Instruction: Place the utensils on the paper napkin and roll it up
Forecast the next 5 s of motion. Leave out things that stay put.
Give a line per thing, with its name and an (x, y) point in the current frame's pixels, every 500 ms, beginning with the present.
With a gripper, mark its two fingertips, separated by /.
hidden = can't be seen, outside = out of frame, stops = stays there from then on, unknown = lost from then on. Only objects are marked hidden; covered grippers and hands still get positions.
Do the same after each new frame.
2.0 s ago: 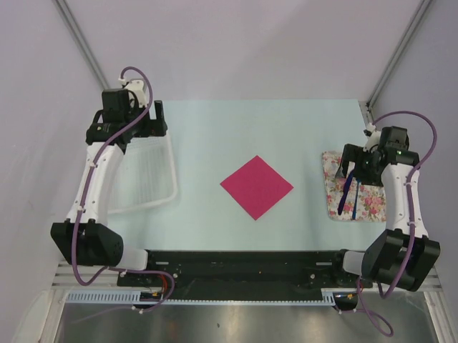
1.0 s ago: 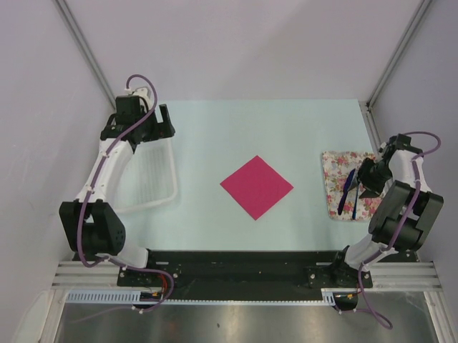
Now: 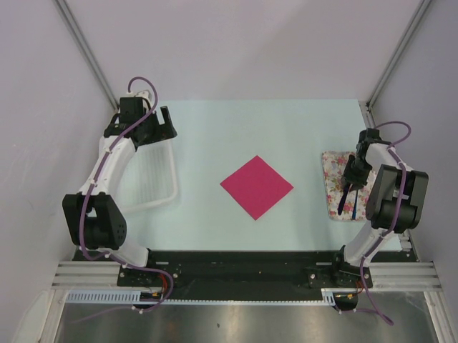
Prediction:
dark blue knife: (346, 191) (346, 191) (343, 189) (326, 176) (280, 166) (255, 164) (255, 170) (255, 173) stops
robot's left gripper: (153, 139)/(175, 133) (152, 139)/(175, 133) (152, 140)/(174, 134) (152, 141)/(174, 135) (151, 144)/(173, 138) (151, 148)/(174, 142) (153, 151)/(175, 145) (154, 152)/(176, 146) (156, 154)/(177, 148) (156, 154)/(178, 148) (158, 139)/(180, 135)
robot's right gripper: (344, 188)/(350, 190) (343, 193)/(348, 195) (345, 193)/(345, 194) (325, 173)/(326, 173) (267, 153)/(268, 153) (254, 165)/(255, 165) (256, 174)/(257, 174) (256, 175)/(257, 175) (255, 176)/(256, 176) (249, 178)/(258, 179) (267, 155)/(279, 157)

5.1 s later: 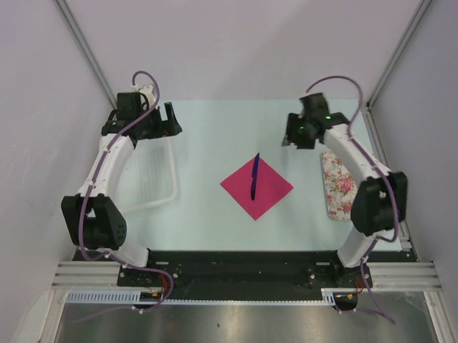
shiny blue fork: hidden (361, 195) (361, 195) (355, 191) (307, 158) (265, 166) (259, 172) stops
robot's left gripper: (159, 133)/(181, 129) (163, 118)/(185, 118) (165, 122)/(186, 122) (164, 125)/(185, 124) (152, 124)/(173, 120) (154, 132)/(175, 126) (160, 134)/(179, 127) (160, 134)/(179, 127) (161, 136)/(180, 129) stops
robot's right gripper: (284, 145)/(297, 147) (360, 170)/(370, 175) (359, 189)/(365, 191) (362, 192)/(362, 192) (310, 152)/(310, 152) (264, 166)/(264, 166) (259, 169)/(259, 169) (263, 171)/(263, 171) (262, 171)/(262, 171) stops

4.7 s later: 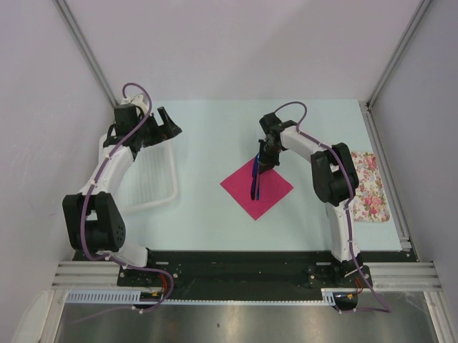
robot's left gripper: (162, 137)/(180, 130) (163, 133)/(182, 128) (191, 108)/(211, 123) (238, 177)/(241, 202) (255, 209)/(253, 216) (259, 213)/(257, 218) (258, 215)/(256, 220) (258, 218)/(258, 220) (259, 220)/(259, 220) (265, 216)/(265, 216) (266, 195)/(266, 195)
robot's right gripper: (259, 172)/(260, 172) (258, 170)/(263, 171) (278, 135)/(293, 137) (268, 169)/(282, 169) (266, 175)/(279, 177) (273, 170)/(285, 173) (274, 169)/(286, 172) (274, 169)/(286, 172) (274, 169)/(286, 173) (275, 171)/(286, 175) (277, 175)/(283, 177)

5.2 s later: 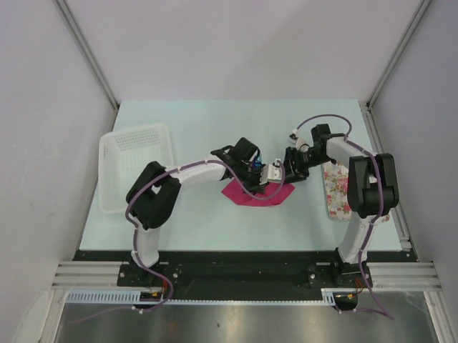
robot's left gripper: (264, 193)/(264, 193) (260, 188)/(260, 188) (261, 186)/(261, 186) (258, 180)/(259, 188) (251, 185)/(254, 191) (251, 192)/(251, 192) stops
robot's right gripper: (276, 180)/(282, 183) (270, 192)/(276, 195) (269, 196)/(274, 198) (271, 199)/(271, 199) (271, 199)/(271, 199) (270, 199)/(270, 199) (269, 192)/(273, 193) (266, 190)/(267, 191) (265, 195)/(266, 196) (281, 181)/(291, 184) (282, 186)/(289, 188)

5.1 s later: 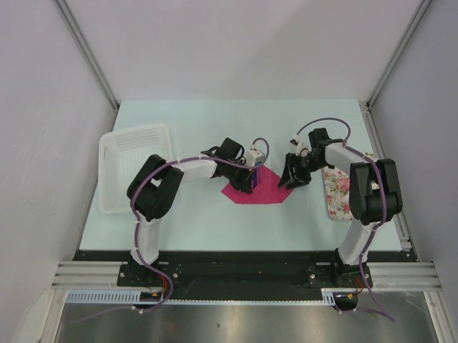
robot's left gripper: (252, 192)/(252, 192) (252, 192)/(252, 192) (249, 190)/(251, 192) (252, 182)/(255, 184) (254, 184)/(258, 186) (257, 183)/(260, 185) stops
robot's right gripper: (279, 186)/(286, 188) (265, 192)/(270, 193) (265, 192)/(265, 192) (265, 191)/(265, 191) (265, 191)/(265, 191) (265, 191)/(265, 191) (265, 191)/(265, 191) (266, 190)/(268, 190) (278, 180)/(287, 182) (286, 186)/(298, 188) (275, 186)/(282, 190)

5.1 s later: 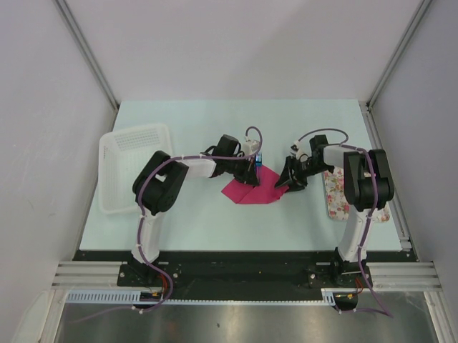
pink paper napkin: (257, 185) (257, 185) (254, 185) (249, 185) stops
robot's left gripper: (260, 184)/(260, 184) (260, 184)/(260, 184) (260, 184)/(260, 184) (260, 184)/(260, 184) (260, 184)/(260, 184) (254, 177)/(258, 179) (248, 186)/(252, 189) (248, 192)/(251, 194) (251, 193)/(251, 193) (251, 193)/(251, 193) (237, 185)/(242, 188)
robot's right gripper: (275, 187)/(281, 191) (278, 185)/(282, 189) (275, 186)/(275, 186) (262, 183)/(262, 183) (257, 187)/(257, 187) (257, 187)/(257, 187) (257, 187)/(257, 187) (256, 188)/(256, 188) (254, 188)/(254, 188) (253, 187)/(253, 187) (248, 183)/(252, 188)

